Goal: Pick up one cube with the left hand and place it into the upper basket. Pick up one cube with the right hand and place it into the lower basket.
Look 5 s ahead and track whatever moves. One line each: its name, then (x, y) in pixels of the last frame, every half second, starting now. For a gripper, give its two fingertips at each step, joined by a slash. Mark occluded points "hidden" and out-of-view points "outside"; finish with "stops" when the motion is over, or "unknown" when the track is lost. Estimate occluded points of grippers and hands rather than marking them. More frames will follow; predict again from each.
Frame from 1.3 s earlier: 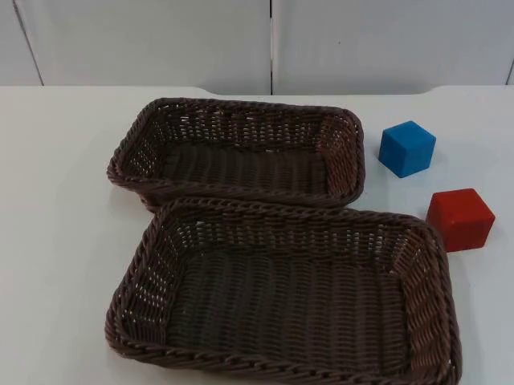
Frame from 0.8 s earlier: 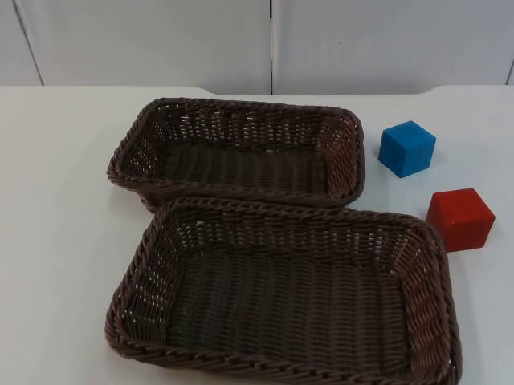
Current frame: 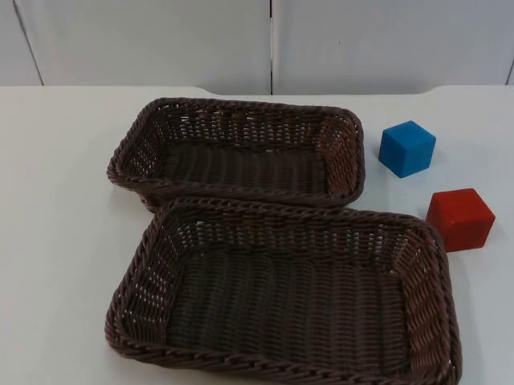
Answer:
robot's left gripper: outside outside outside outside outside outside outside (336, 18)/(393, 40) (394, 53)/(451, 80) (424, 69)/(479, 102) (422, 94)/(471, 131)

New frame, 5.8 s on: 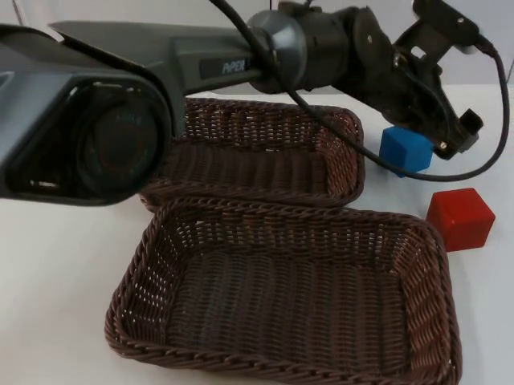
blue cube: (407, 148) (407, 148) (407, 148) (407, 148) (408, 149) (414, 141) (434, 99) (455, 53) (373, 43) (314, 67) (266, 102)
robot's left gripper: (420, 101)/(469, 139) (409, 127)/(452, 168) (408, 125)/(451, 166) (398, 131)/(439, 172) (403, 133)/(426, 156) (404, 130)/(427, 153) (428, 72)/(454, 95) (443, 24)/(475, 43) (361, 16)/(390, 32) (301, 49)/(328, 64) (246, 81)/(275, 95)

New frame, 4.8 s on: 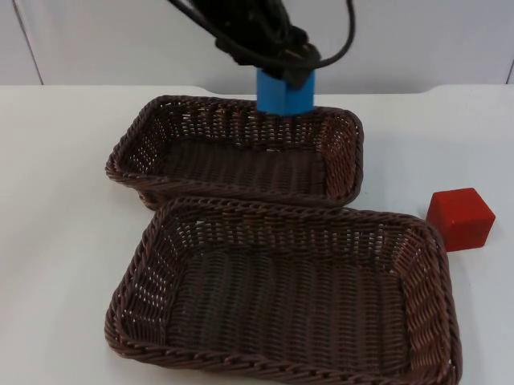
blue cube: (285, 87) (237, 123) (230, 126) (227, 148) (228, 160) stops
robot's left gripper: (267, 67)/(295, 80) (220, 101)/(251, 115) (210, 103)/(242, 118) (210, 126)/(241, 140) (211, 139)/(241, 154) (198, 95)/(254, 119) outside outside outside outside outside

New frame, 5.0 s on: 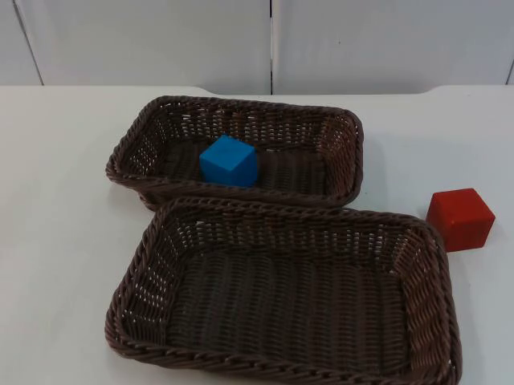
robot's right gripper: outside outside outside outside outside outside outside (484, 160)/outside (439, 185)/(506, 177) (429, 231)/(492, 222) (434, 225)/(475, 220)

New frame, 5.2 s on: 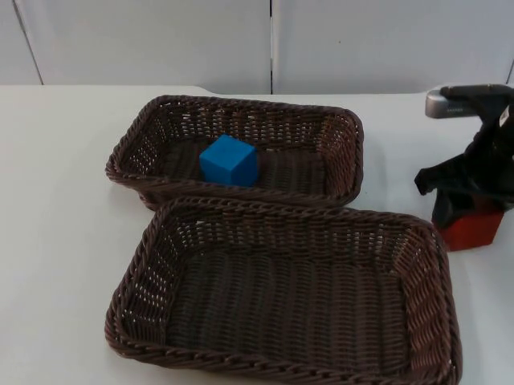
red cube: (468, 219) (487, 163) (506, 107) (467, 110) (414, 140) (361, 172) (347, 199) (325, 244) (314, 286) (311, 302) (308, 302)
robot's right gripper: (441, 223)/(475, 219) (467, 150)/(505, 147) (498, 94)/outside (435, 115)/(473, 105) (348, 155)/(382, 136) (318, 181)/(352, 158) (317, 197)/(350, 172) (295, 253)/(325, 227) (286, 306)/(315, 280) (281, 318)/(319, 282) (269, 239)/(311, 206)

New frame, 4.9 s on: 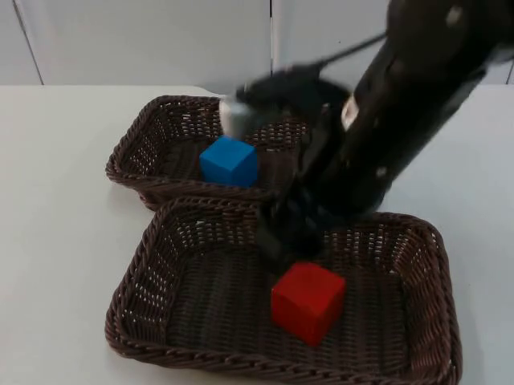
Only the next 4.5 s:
robot's right gripper: (272, 265)/(312, 231) (280, 103)/(329, 76) (350, 24)/outside outside outside outside outside outside outside outside

